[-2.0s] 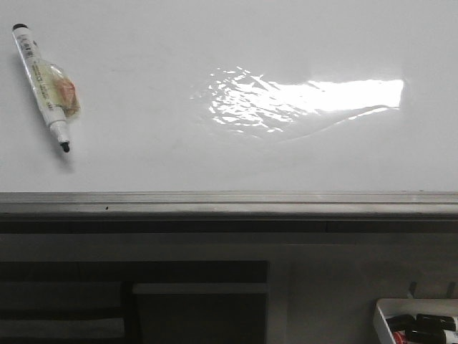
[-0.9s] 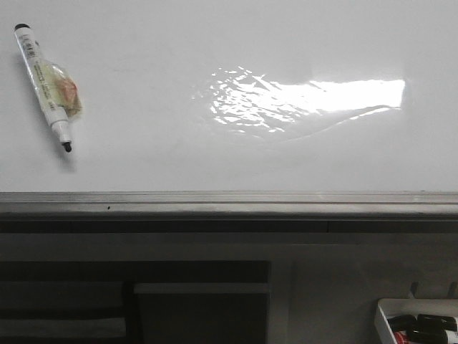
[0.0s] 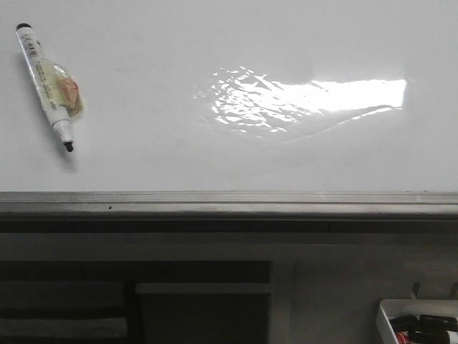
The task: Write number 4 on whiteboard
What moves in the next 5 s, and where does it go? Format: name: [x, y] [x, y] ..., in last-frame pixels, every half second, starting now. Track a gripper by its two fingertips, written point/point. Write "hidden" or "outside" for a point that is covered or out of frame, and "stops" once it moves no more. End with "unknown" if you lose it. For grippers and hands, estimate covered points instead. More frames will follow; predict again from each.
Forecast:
white marker with taped red magnet: [45, 87] [45, 87] [45, 87] [45, 87] [45, 87] [45, 87] [58, 87] [115, 87] [191, 93] [202, 110] [201, 107]
left gripper: outside outside outside outside [46, 80]/[7, 109] [86, 101]/[39, 128] [100, 115]/[64, 128] [124, 145]/[99, 136] [172, 167]/[151, 140] [181, 177]/[161, 145] [171, 171]/[150, 138]
right gripper: outside outside outside outside outside outside outside outside [338, 19]/[404, 41] [216, 52]/[294, 57] [204, 86]/[235, 84]

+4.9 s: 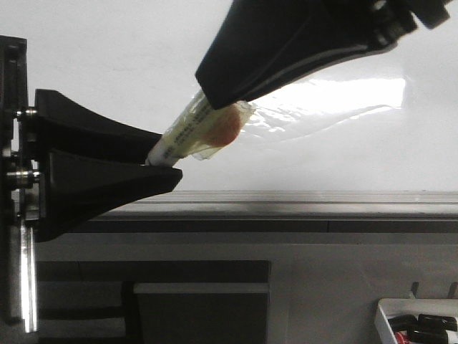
white marker with taped red magnet: [203, 113] [190, 84] [187, 42] [203, 11] [208, 79] [235, 96] [236, 117] [236, 138] [165, 90] [157, 89] [121, 77]
left gripper: [180, 177]/[161, 145] [138, 149]/[106, 109] [112, 133]/[73, 87] outside outside outside outside outside [151, 150]/[118, 87] [155, 150]/[126, 118] [126, 140]/[93, 135]
right gripper: [206, 93]/[238, 90] [194, 60]/[226, 60] [187, 39]/[218, 42] outside [205, 66]/[228, 66] [233, 81]/[257, 81] [234, 102]/[258, 102] [234, 124]/[259, 122] [161, 66]/[198, 64] [157, 61]/[193, 60] [157, 50]/[233, 51]

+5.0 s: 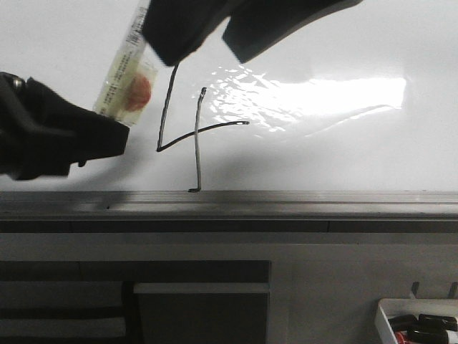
white marker with taped red magnet: [121, 77] [98, 86] [82, 94] [79, 97] stops
left gripper: [126, 140]/[93, 135] [109, 134]/[81, 136] [102, 130]/[72, 139] [102, 125]/[61, 140] outside outside outside outside outside outside outside
right gripper: [157, 50]/[233, 51] [221, 20]/[278, 24] [259, 2]/[304, 8] [262, 4]/[306, 9] outside outside outside outside outside outside outside

